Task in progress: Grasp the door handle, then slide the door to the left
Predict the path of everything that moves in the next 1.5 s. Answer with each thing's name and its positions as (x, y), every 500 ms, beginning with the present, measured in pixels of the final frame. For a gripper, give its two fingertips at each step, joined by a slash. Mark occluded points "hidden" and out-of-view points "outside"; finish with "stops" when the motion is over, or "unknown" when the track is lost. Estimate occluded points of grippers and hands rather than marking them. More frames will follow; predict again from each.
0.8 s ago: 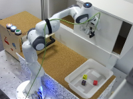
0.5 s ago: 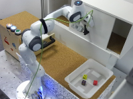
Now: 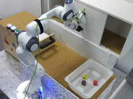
white sliding door with black handle: (84, 20) (76, 17) (72, 15) (69, 14)
gripper: (80, 23)/(78, 22) (72, 19)/(71, 18) (66, 16)/(64, 15) (62, 15)/(60, 14)

